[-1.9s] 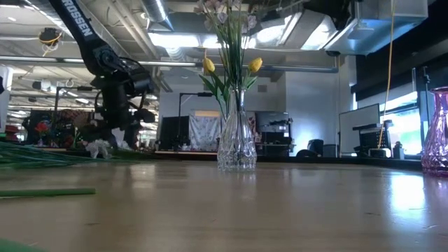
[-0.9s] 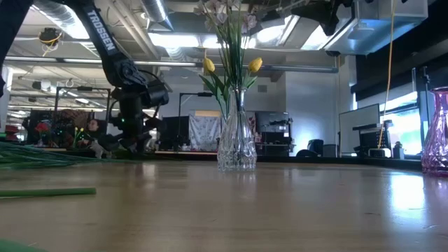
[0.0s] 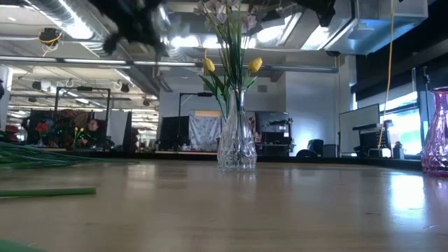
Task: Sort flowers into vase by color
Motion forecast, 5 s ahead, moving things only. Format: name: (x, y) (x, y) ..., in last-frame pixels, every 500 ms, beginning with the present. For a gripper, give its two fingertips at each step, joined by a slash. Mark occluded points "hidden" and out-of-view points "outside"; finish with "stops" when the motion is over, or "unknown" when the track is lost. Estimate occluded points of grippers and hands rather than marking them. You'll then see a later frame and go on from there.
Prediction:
white flower bunch with green stems: (145, 24) hidden hidden hidden hidden hidden hidden (283, 6) (294, 7) (289, 7) (279, 6)
robot's left gripper: (163, 48)/(163, 48) outside outside outside outside outside outside (187, 50)/(194, 39) (198, 86)/(202, 81) (213, 66)/(214, 63) (219, 67)/(219, 67)

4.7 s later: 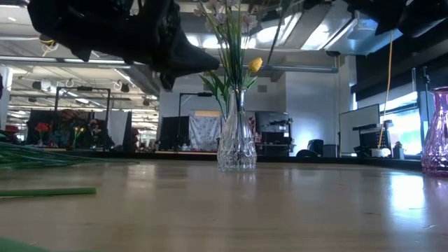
white flower bunch with green stems: (285, 6) (276, 6) (272, 6) (271, 7) (268, 9) (257, 11) (246, 16) (240, 38) (242, 53) (252, 60) (256, 61)
white flower bunch with green stems: (232, 57) (232, 57) (232, 57) (232, 57) (232, 57) (233, 57) (234, 56) (238, 57) (242, 57) (250, 59) (252, 59)
clear cut-glass vase: (237, 135) (237, 135) (237, 135) (237, 135) (237, 135) (238, 135) (240, 135) (243, 135) (245, 135) (253, 135) (255, 135)
robot's left gripper: (219, 65)/(219, 65) (219, 71)/(219, 71) (217, 74)/(218, 71) (189, 82)/(190, 75) (199, 81)/(202, 73) (210, 92)/(215, 85) (212, 86)/(219, 78) (213, 74)/(220, 67) (185, 77)/(187, 68) (88, 111)/(94, 104) (67, 114)/(70, 105)
robot's right gripper: outside outside outside outside outside outside (251, 3)/(251, 3) (235, 47)/(235, 48) (233, 70)/(233, 71) (251, 44)/(249, 51) (261, 27)/(259, 37)

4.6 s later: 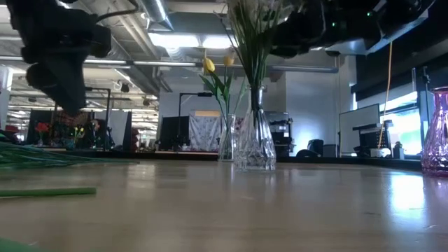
white flower bunch with green stems: (34, 156) (34, 156) (34, 156) (34, 156) (36, 157) (36, 156) (79, 157) (121, 158) (134, 158) (132, 154) (136, 154)
robot's left gripper: (76, 115)/(82, 108) (70, 113)/(75, 105) (56, 126)/(64, 122) (52, 151)/(64, 153) (76, 155)/(89, 158) (90, 157)/(104, 161) (168, 132)/(179, 119) (112, 130)/(135, 115) (124, 169)/(147, 158) (125, 133)/(144, 128) (115, 160)/(135, 155)
robot's right gripper: (253, 38)/(252, 46) (263, 22)/(260, 33) (269, 6)/(266, 19) outside outside/(284, 7) outside/(285, 14) (289, 6)/(285, 22) (289, 9)/(285, 23) (290, 10)/(286, 25) (293, 20)/(288, 34) (294, 23)/(289, 38)

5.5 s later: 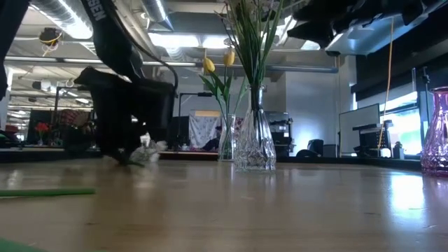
white flower bunch with green stems: (137, 151) (138, 59) hidden hidden hidden hidden hidden hidden hidden (313, 10) (288, 7)
robot's left gripper: (122, 160)/(125, 160) (139, 69)/(139, 69) outside outside outside outside outside outside (186, 30)/(184, 9) (228, 95)/(232, 88) (248, 110)/(252, 107)
robot's right gripper: (294, 15)/(289, 32) outside/(324, 3) outside outside outside outside outside outside outside outside (280, 1)/(280, 2)

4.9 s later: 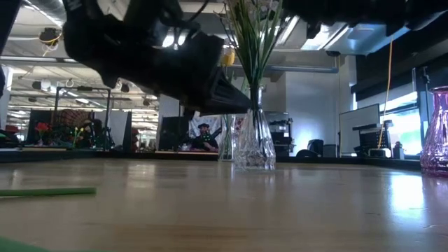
white flower bunch with green stems: (257, 62) (249, 63) (248, 65) (248, 66) (252, 64) (257, 64) (261, 64) stops
white flower bunch with green stems: (289, 7) (283, 10) (280, 17) (273, 33) (270, 47) (270, 52) (271, 57) (270, 60) stops
white flower bunch with green stems: (252, 59) (247, 61) (245, 63) (245, 64) (249, 63) (254, 63) (259, 64) stops
robot's left gripper: (248, 110)/(252, 106) (248, 109)/(252, 106) (248, 105)/(251, 101) (248, 100)/(252, 97) (249, 93)/(253, 90) (246, 84)/(249, 80) (241, 79)/(245, 76) (242, 73)/(246, 69) (242, 71)/(246, 68) (242, 48)/(245, 43) (218, 1)/outside
robot's right gripper: (282, 0)/(282, 1) (279, 5)/(279, 6) (267, 25)/(267, 25) (260, 49)/(260, 49) (260, 69)/(259, 71) (265, 68)/(261, 76) (273, 71)/(271, 78) (274, 57)/(270, 66) (311, 35)/(300, 52) outside/(372, 24) outside

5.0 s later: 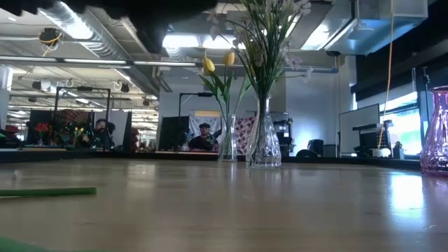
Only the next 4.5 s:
tulip stem with broad green leaves: hidden hidden hidden (374, 20) (386, 24) (398, 20) (408, 21) (418, 27) (427, 39) (437, 50)
robot's left gripper: (218, 1)/outside outside outside outside (200, 4)/outside (209, 16)/(210, 3) (224, 33)/(227, 24) (222, 23)/(225, 12) outside (206, 1)/outside
robot's right gripper: outside outside outside (394, 50)/(395, 50) outside outside outside outside outside/(446, 13) outside

